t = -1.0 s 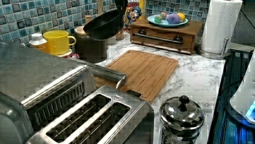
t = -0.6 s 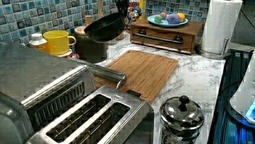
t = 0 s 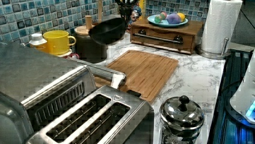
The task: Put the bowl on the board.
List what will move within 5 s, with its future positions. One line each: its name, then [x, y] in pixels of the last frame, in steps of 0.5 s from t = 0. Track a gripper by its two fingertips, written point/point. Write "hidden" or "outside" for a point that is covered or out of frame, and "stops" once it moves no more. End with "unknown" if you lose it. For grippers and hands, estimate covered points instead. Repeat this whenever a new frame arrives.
black bowl: [108, 31] [130, 42] [143, 47] [143, 50] [143, 52] [145, 53] stops
black robot gripper: [123, 24]/[126, 25] [145, 35]/[147, 36] [156, 41]/[159, 42] [156, 44]/[158, 44] [157, 46]/[160, 46] [155, 47]/[165, 46] [157, 47]/[169, 46] [157, 47]/[169, 46] [156, 47]/[168, 46] stops

